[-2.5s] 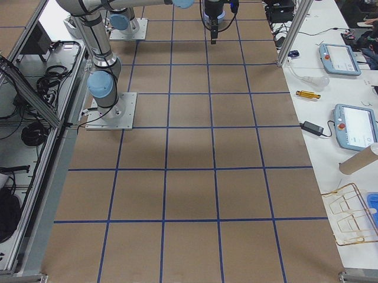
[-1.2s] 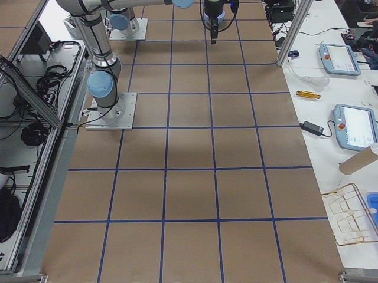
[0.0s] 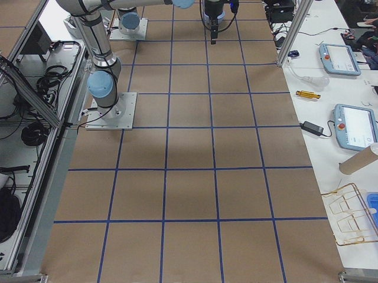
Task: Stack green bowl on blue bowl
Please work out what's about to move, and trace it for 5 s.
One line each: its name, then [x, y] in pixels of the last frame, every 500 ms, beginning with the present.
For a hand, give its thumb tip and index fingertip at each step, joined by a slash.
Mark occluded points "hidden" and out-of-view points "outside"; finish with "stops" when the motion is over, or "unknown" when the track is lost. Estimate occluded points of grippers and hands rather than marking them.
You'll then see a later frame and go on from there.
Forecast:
person's hand: [366, 23]/[364, 21] [367, 24]/[364, 21] [367, 24]/[364, 22] [367, 24]/[364, 20] [364, 25]/[362, 22] [361, 27]/[360, 23] [360, 27]/[359, 23] [359, 27]/[358, 24] [359, 27]/[358, 24] [359, 28]/[357, 24] [362, 26]/[360, 23]

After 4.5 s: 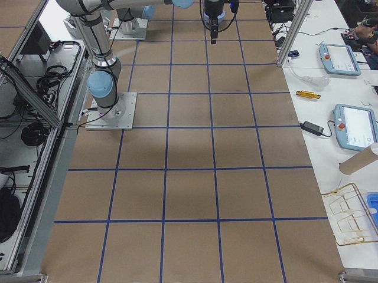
green bowl: hidden hidden hidden hidden hidden hidden hidden [216, 4] [215, 8] [214, 11] [213, 13]
person's hand: [359, 28]/[357, 24] [362, 26]/[360, 23] [365, 25]/[363, 22] stops

